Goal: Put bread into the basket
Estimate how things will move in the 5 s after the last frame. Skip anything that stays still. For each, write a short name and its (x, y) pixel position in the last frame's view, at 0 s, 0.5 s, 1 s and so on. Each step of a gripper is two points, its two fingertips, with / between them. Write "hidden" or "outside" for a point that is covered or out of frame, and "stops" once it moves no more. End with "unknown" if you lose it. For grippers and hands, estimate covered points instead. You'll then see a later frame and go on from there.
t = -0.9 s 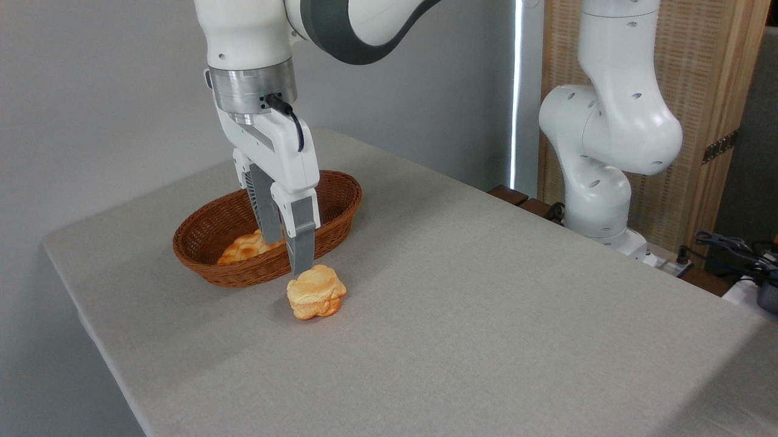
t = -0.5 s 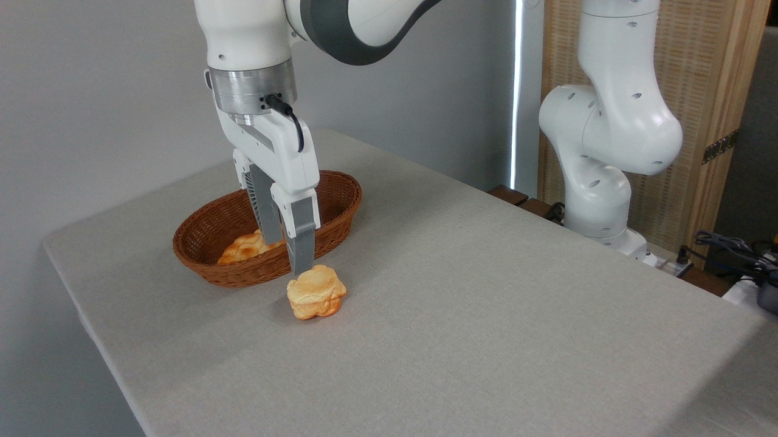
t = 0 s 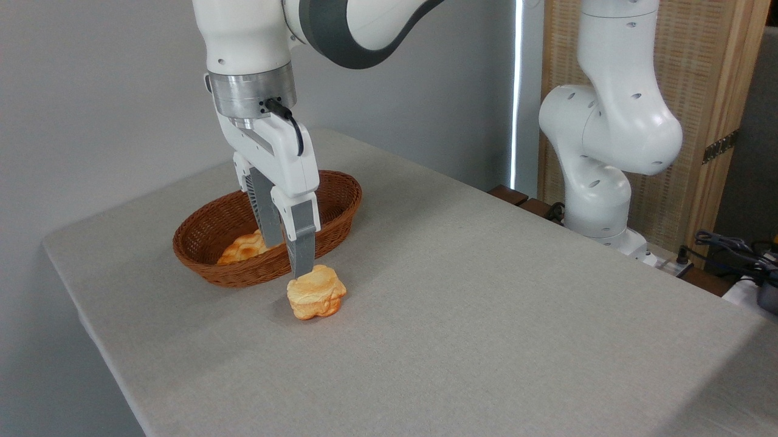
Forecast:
golden puffy bread roll: (316, 293) (316, 293) (316, 293) (316, 294) (316, 296) (316, 299) (315, 297) (264, 255) (250, 218) (244, 230) (240, 238)
white gripper with gray fingers: (303, 276)/(274, 244) (310, 280)/(283, 250) (317, 291)/(294, 262) (324, 301)/(303, 273) (325, 308)/(306, 280) (326, 316)/(309, 286) (319, 306)/(309, 289) (270, 261)/(260, 244) (259, 225)/(246, 206) (264, 239)/(243, 213) (260, 260)/(230, 227)

